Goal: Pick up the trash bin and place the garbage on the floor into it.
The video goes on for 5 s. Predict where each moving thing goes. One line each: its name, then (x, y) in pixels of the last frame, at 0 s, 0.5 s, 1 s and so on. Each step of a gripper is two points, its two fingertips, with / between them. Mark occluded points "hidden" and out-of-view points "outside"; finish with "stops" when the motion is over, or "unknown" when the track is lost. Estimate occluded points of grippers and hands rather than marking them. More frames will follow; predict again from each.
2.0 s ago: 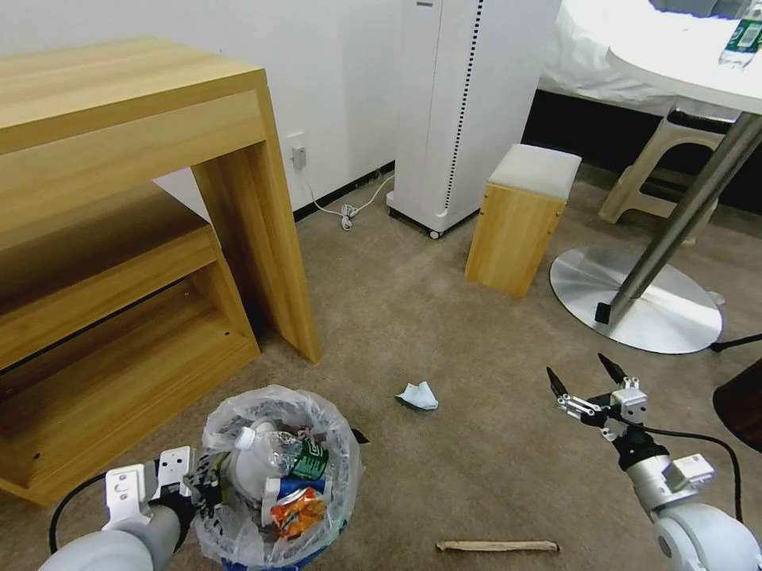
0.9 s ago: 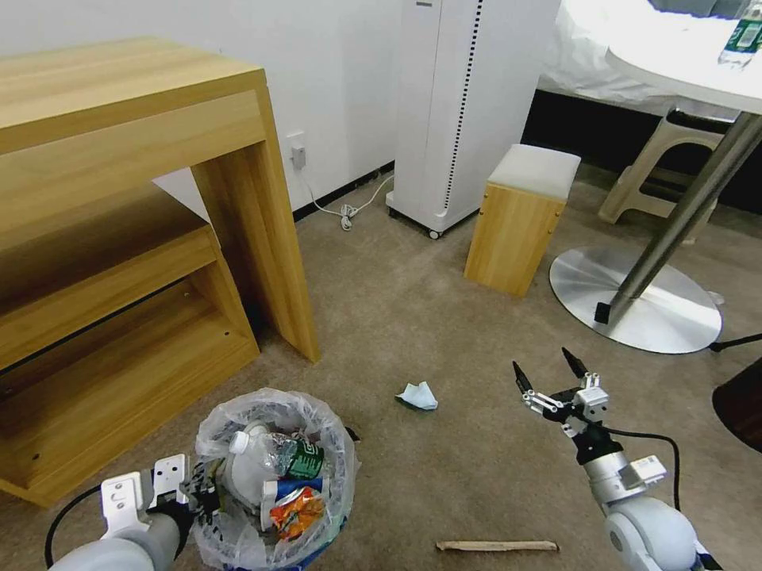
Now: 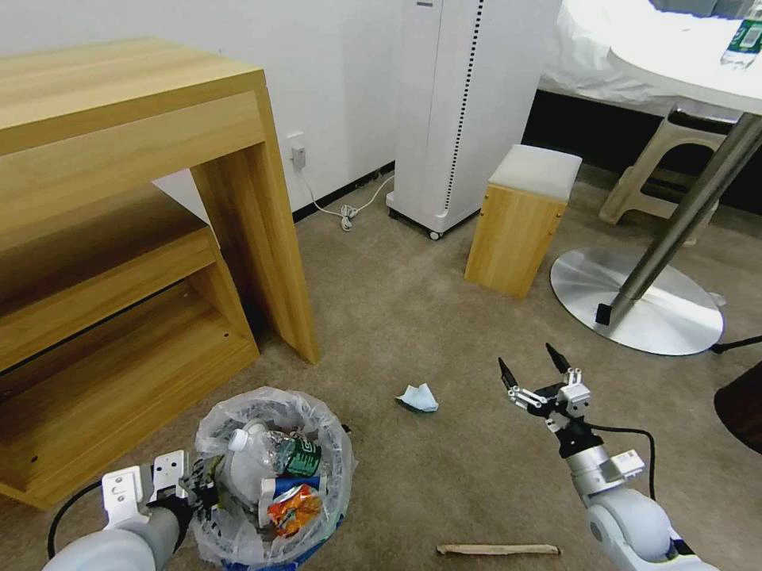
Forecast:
wooden stick: (498, 550) (498, 550) (501, 566) (502, 569) (502, 569) (502, 569) (502, 569) (502, 569) (498, 550) (496, 543) (495, 541)
robot's left gripper: (215, 481)/(215, 481) (218, 482)/(218, 482) (217, 484)/(218, 484) (221, 495)/(221, 495) (221, 496)/(221, 496) (217, 501)/(217, 501) (218, 501)/(218, 501) (218, 502)/(218, 502) (218, 502)/(218, 502) (218, 502)/(218, 502) (213, 488)/(214, 487)
robot's right gripper: (547, 347)/(499, 361) (540, 351)/(493, 367) (534, 352)/(488, 369) (545, 363)/(498, 379) (540, 354)/(494, 370) (535, 343)/(490, 358) (518, 353)/(475, 368) (516, 353)/(474, 368) (516, 354)/(473, 369) (517, 347)/(472, 362) (490, 321)/(448, 338)

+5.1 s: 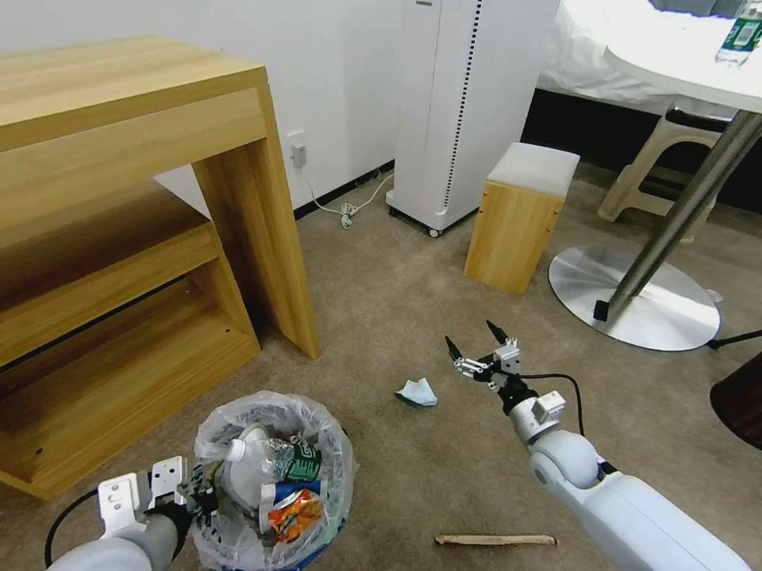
light blue face mask: (417, 394) (417, 394) (417, 394) (417, 394) (417, 394) (416, 394) (414, 394) (413, 394) (408, 366) (319, 309) (240, 431)
robot's right gripper: (487, 323)/(446, 338) (477, 321)/(438, 335) (439, 337)/(404, 351) (443, 366)/(409, 377) (443, 378)/(409, 384) (442, 385)/(409, 392) (437, 389)/(406, 397) (425, 390)/(413, 393) (411, 368)/(411, 368) (327, 304)/(327, 304) (226, 449)/(226, 449)

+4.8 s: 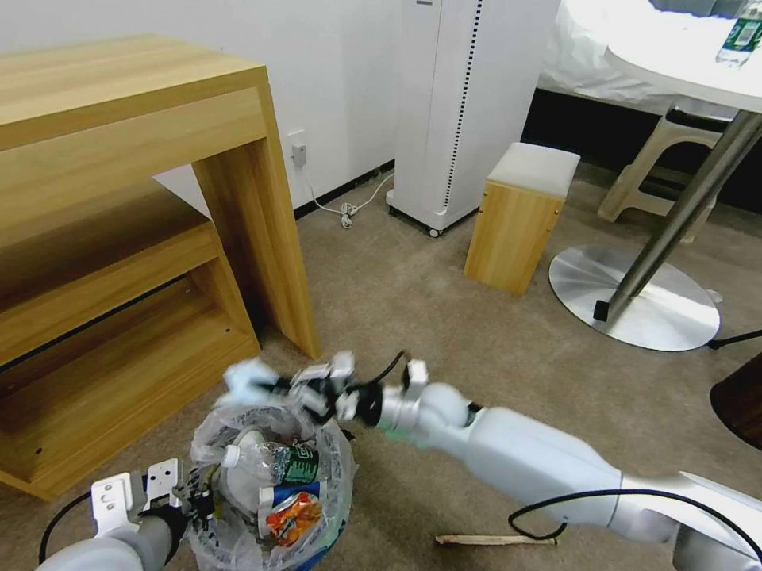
trash bin with plastic liner: (272, 485) (268, 488) (269, 490) (268, 488) (273, 486) (286, 482) stops
light blue face mask: (249, 384) (226, 501) (248, 504) (241, 532) (243, 528) (256, 522) (257, 533) (256, 531) stops
robot's left gripper: (212, 491)/(212, 491) (209, 498)/(209, 498) (210, 501)/(211, 501) (210, 501)/(210, 501) (211, 492)/(212, 492) (228, 481)/(229, 481) (231, 492)/(231, 491) (230, 488)/(230, 488) stops
robot's right gripper: (250, 389)/(250, 389) (234, 502)/(234, 503) (250, 477)/(243, 504) (254, 422)/(233, 478) (372, 271)/(340, 301) (500, 326)/(469, 361) (508, 432)/(497, 484) (530, 473)/(535, 532) (510, 504)/(515, 562) (506, 503)/(507, 557) (497, 510)/(497, 564)

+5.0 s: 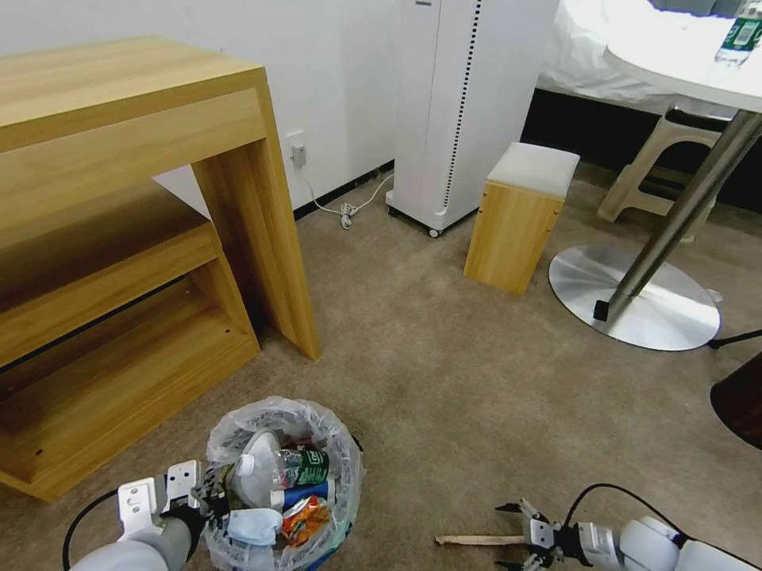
wooden stick: (495, 540) (495, 540) (495, 540) (493, 550) (478, 528) (463, 506) (420, 454) (336, 357) (291, 392) (256, 460) (244, 487)
robot's right gripper: (497, 510)/(497, 564) (491, 518)/outside (481, 528)/outside (476, 545)/outside (471, 549)/(471, 549) (461, 538)/(461, 538) (425, 475)/(425, 475) (367, 332)/(367, 333) (221, 422)/(221, 422) (214, 486)/(214, 487) (236, 469)/(234, 479)

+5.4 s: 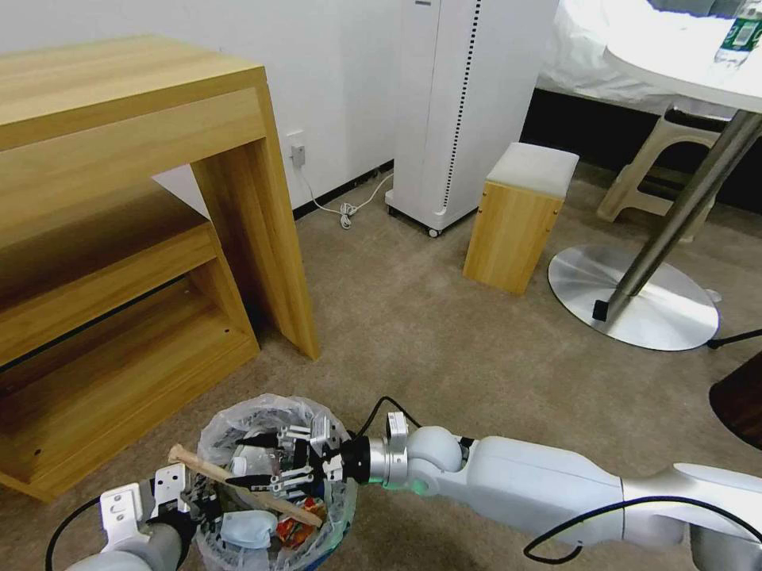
trash bin with plastic liner: (276, 485) (276, 483) (276, 481) (255, 483) (249, 482) (252, 482) stops
light blue face mask: (249, 528) (247, 522) (245, 516) (224, 516) (219, 508) (224, 506) (230, 502) stops
wooden stick: (246, 488) (246, 482) (245, 476) (230, 472) (227, 465) (230, 462) (236, 458) (238, 456) (236, 458) (235, 463) (235, 465)
robot's left gripper: (218, 490)/(218, 490) (216, 491)/(216, 491) (218, 478)/(219, 478) (199, 479)/(200, 479) (196, 474)/(197, 474) (200, 476)/(200, 476) (207, 480)/(208, 480) (206, 475)/(211, 475) (183, 480)/(218, 474) (168, 483)/(217, 475) (170, 468)/(188, 466)
robot's right gripper: (241, 446)/(232, 484) (294, 308)/(275, 361) (426, 327)/(406, 375) (447, 338)/(424, 386) (459, 345)/(436, 391) (459, 346)/(435, 391) (461, 351)/(437, 395) (460, 349)/(436, 392) (458, 347)/(434, 390) (456, 348)/(431, 392) (451, 343)/(426, 386)

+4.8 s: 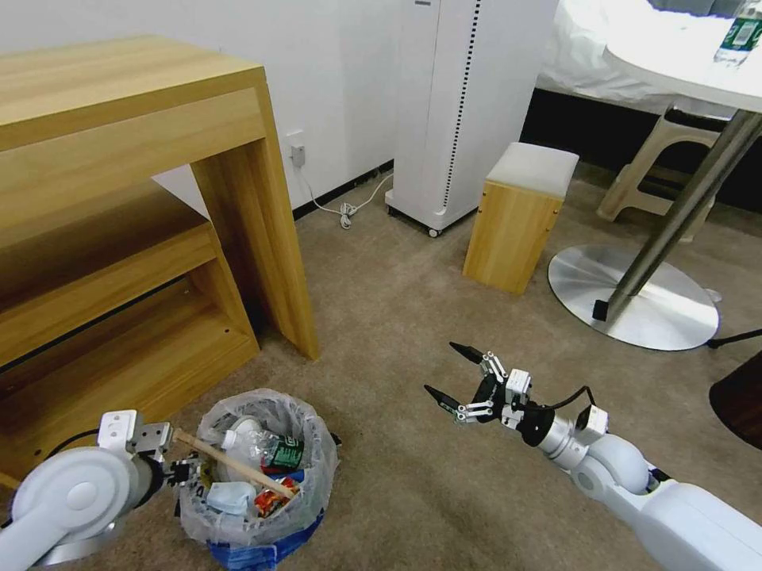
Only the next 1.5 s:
robot's left gripper: (169, 476)/(199, 472) (169, 462)/(182, 461) (168, 390)/(201, 387) (132, 339)/(198, 336)
robot's right gripper: (451, 345)/(427, 388) (456, 341)/(431, 384) (538, 283)/(496, 307) (671, 302)/(608, 301)

